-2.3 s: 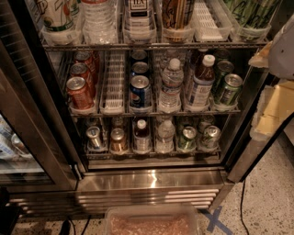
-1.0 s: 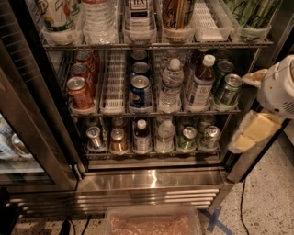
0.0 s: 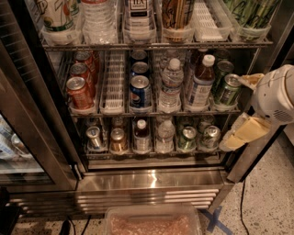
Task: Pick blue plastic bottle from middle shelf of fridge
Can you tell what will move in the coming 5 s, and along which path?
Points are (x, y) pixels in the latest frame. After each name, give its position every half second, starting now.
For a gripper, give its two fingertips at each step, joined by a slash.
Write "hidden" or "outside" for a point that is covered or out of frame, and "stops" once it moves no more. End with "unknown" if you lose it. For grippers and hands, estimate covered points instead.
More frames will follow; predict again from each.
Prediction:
robot gripper: (221, 147)/(238, 79) (209, 148)/(238, 86) (194, 151)/(238, 98) (190, 135)/(244, 91) (187, 118)/(249, 84) (185, 120)/(247, 92) (184, 121)/(245, 95) (181, 116)/(232, 96) (180, 113)/(225, 97) (180, 110)/(222, 95) (183, 106)/(225, 91)

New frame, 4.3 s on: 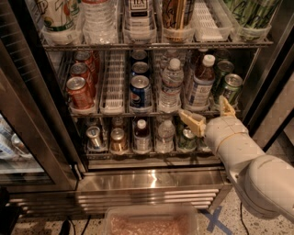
robot gripper: (179, 112)/(221, 97) (182, 107)/(224, 93) (184, 103)/(224, 90) (186, 99)/(222, 88) (184, 94)/(214, 86) (184, 92)/(214, 85) (184, 90)/(214, 84) (185, 89)/(214, 84) (185, 89)/(213, 84) (185, 89)/(213, 84) (187, 89)/(216, 86)

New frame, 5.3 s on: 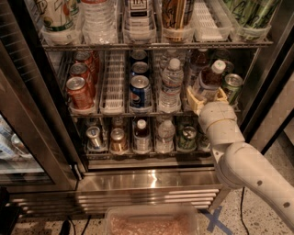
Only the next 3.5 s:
blue-labelled plastic tea bottle: (207, 86) (213, 74) (219, 65) (219, 58) (215, 52) (209, 52) (201, 68) (190, 83)
blue-labelled plastic tea bottle: (196, 71) (196, 72) (196, 75) (197, 79) (198, 82) (199, 84) hidden (199, 84)
robot gripper: (189, 88)/(220, 88) (195, 78)/(226, 78) (199, 73)/(233, 70) (199, 72)/(234, 64) (194, 68)/(231, 58) (188, 71)/(226, 59) (178, 87)/(218, 73) (168, 104)/(209, 85)

